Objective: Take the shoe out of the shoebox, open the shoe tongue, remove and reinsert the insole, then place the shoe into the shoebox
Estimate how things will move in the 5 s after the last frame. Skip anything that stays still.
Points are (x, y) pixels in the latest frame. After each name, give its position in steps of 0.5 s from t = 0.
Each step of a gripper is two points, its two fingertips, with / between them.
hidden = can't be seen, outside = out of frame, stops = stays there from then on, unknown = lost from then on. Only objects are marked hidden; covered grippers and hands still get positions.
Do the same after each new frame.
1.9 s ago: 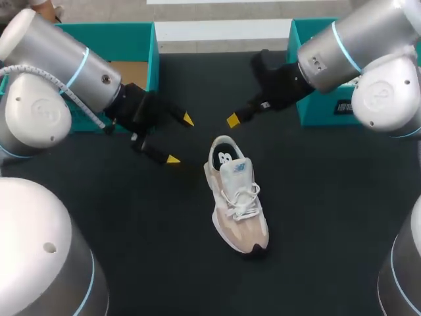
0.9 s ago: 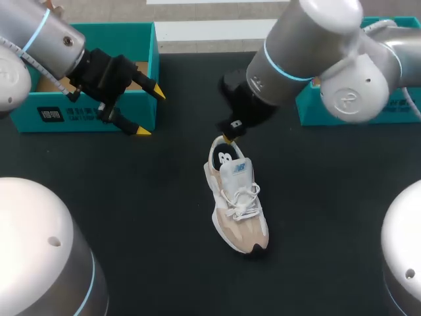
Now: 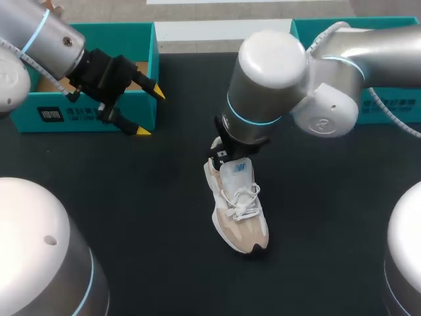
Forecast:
robot's right gripper: (229, 169)/(229, 169) (228, 177)/(228, 177) (226, 163)/(226, 163) (226, 171)/(226, 171) (236, 176)/(236, 176) (220, 182)/(241, 176) (210, 181)/(242, 170) (211, 176)/(246, 165) (228, 181)/(239, 177) (229, 169)/(243, 163) (219, 154)/(241, 130)

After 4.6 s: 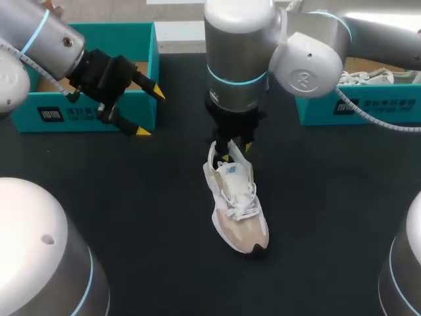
beige and white sneaker: (237, 197) (237, 197) (237, 197) (237, 197) (237, 197) (236, 196) (237, 174) (253, 131) (287, 97) (290, 96) (340, 68)
robot's right gripper: (226, 160)/(242, 152) (220, 155)/(242, 130) (228, 153)/(235, 125) (230, 155)/(221, 129) (225, 156)/(217, 134) (225, 154)/(222, 146) (223, 140)/(222, 137) (242, 86)/(241, 82) (269, 51)/(268, 47) (272, 51)/(270, 47) (319, 25)/(318, 21)

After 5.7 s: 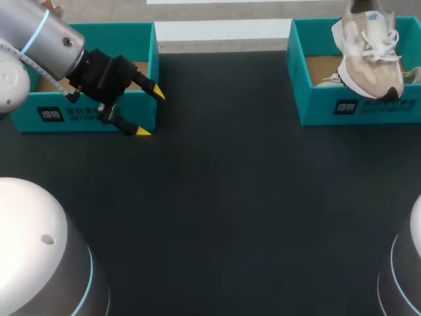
beige and white sneaker: (368, 47) (380, 45) (408, 37) (407, 31) (390, 26) (385, 20) (380, 16) (375, 21) (368, 33) (362, 43) (356, 52)
robot's right gripper: (360, 7)/(360, 3) (364, 8)/(364, 5) (402, 4)/(401, 1) outside outside outside outside outside (417, 26)/outside (410, 38)/(414, 37) (402, 48)/(405, 47)

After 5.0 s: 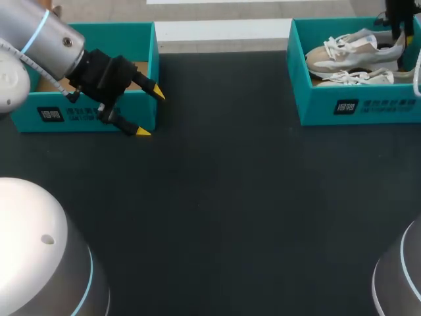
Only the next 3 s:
robot's left gripper: (161, 104)/(149, 136) (161, 104)/(149, 136) (161, 104)/(149, 136) (161, 104)/(149, 136) (161, 104)/(149, 136) (145, 88)/(145, 116) (134, 89)/(149, 109)
robot's right gripper: (402, 48)/(405, 47) (400, 58)/(404, 56) (388, 53)/(414, 48) (378, 41)/(410, 35) (381, 38)/(415, 31) (375, 49)/(410, 44) (377, 59)/(413, 55)

